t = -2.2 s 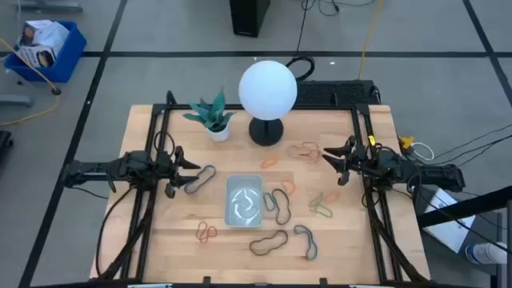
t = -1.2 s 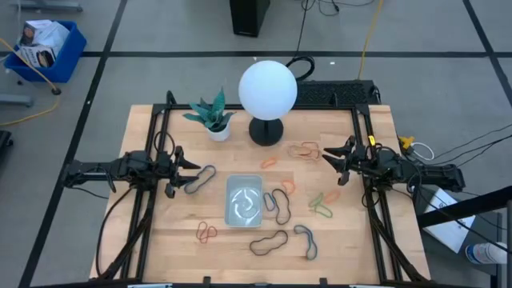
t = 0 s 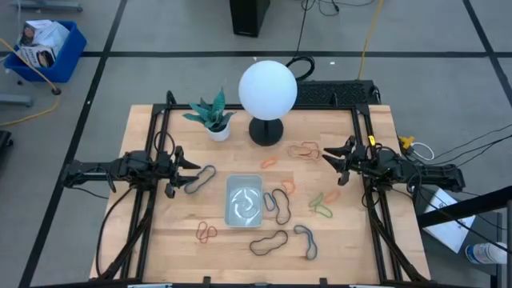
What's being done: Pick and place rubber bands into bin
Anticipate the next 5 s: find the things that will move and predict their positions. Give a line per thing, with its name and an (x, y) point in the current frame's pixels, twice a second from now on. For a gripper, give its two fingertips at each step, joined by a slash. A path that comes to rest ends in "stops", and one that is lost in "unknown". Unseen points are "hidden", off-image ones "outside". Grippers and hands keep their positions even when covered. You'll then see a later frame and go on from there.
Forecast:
robot's left gripper: (200, 168)/(199, 178) (200, 166)/(199, 176) (200, 160)/(200, 171) (197, 156)/(196, 166) (200, 156)/(202, 163) (195, 158)/(201, 165) (190, 165)/(197, 172) (196, 169)/(202, 175) (195, 170)/(201, 176) (199, 174)/(199, 174) (197, 172)/(197, 172)
robot's right gripper: (322, 156)/(323, 151) (322, 156)/(324, 150) (322, 156)/(324, 151) (323, 153)/(325, 148) (326, 145)/(329, 140) stops

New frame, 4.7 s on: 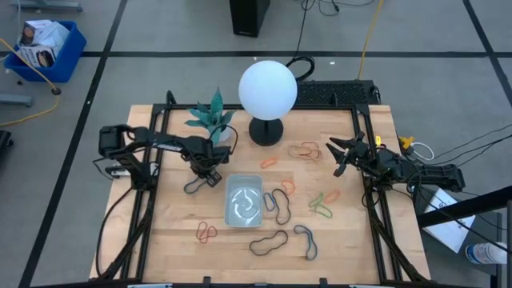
thick teal rubber band: (200, 179) (200, 178) (215, 149) (227, 169) (236, 186) (239, 195) (242, 200) stops
robot's left gripper: (198, 173)/(198, 174) (198, 170)/(198, 170) (213, 146)/(213, 147) (233, 164)/(233, 164) (242, 178)/(242, 179) (243, 191)/(243, 192) (243, 194)/(243, 195) (244, 194)/(244, 195) (243, 192)/(244, 197) (241, 180)/(244, 189) (217, 193)/(215, 204)

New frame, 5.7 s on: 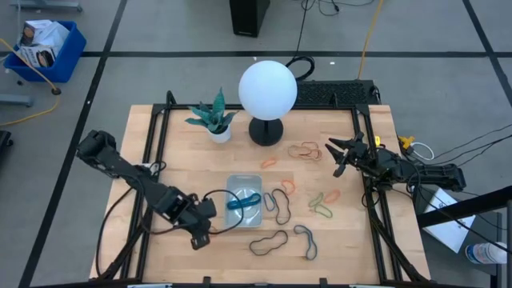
robot's left gripper: (205, 220)/(207, 229) (202, 224)/(207, 232) (201, 226)/(205, 234) (200, 229)/(205, 236) (205, 229)/(210, 236) (204, 228)/(209, 236) (202, 229)/(206, 235) (204, 231)/(204, 231) (206, 233)/(206, 233) (214, 230)/(214, 230) (222, 211)/(222, 211)

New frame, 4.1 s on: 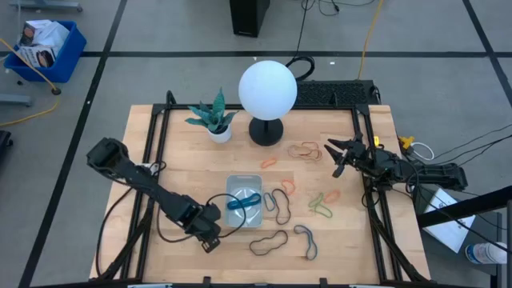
red rubber band: hidden (218, 226) (228, 219) (243, 207) (250, 204) (249, 205) hidden hidden hidden (247, 201) (247, 201)
robot's left gripper: (207, 233)/(207, 233) (215, 227)/(215, 227) (225, 206)/(225, 206) (244, 192)/(244, 192) (250, 198)/(250, 198) (250, 205)/(250, 206) (250, 204)/(250, 205) (250, 203)/(251, 205) (249, 205)/(250, 213) (241, 176)/(240, 186) (210, 157)/(209, 167)

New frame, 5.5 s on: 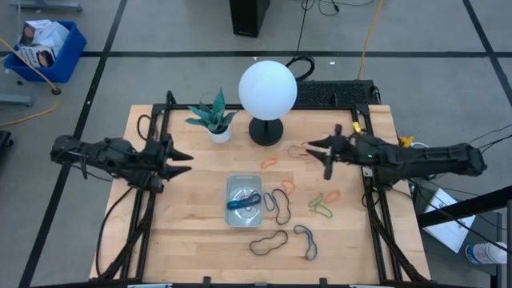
small blue rubber band: (269, 202) (269, 202) (269, 202) (269, 202) (269, 202) (269, 202) (269, 202) (269, 202) (269, 202) (272, 199) (276, 178)
robot's right gripper: (305, 148)/(307, 142) (278, 174)/(279, 168) (272, 184)/(273, 178) (272, 184)/(273, 174) (273, 188)/(274, 178) (273, 185)/(273, 177) (268, 197)/(268, 189) (264, 196)/(264, 189) (266, 198)/(266, 193) (268, 194)/(268, 194) (275, 169)/(275, 169)

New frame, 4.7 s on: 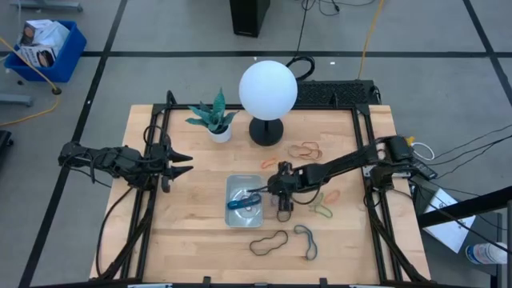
small blue rubber band: (274, 198) (277, 166) (261, 171) (245, 177) (244, 191) hidden hidden hidden (256, 197) stops
robot's right gripper: (274, 188)/(274, 188) (274, 155)/(274, 155) (265, 152)/(265, 152) (245, 169)/(245, 169) (242, 182)/(242, 182) (244, 186)/(244, 186) (253, 191)/(253, 191) (249, 192)/(249, 189) (251, 185)/(251, 175) (262, 173)/(262, 161) (268, 189)/(268, 178)

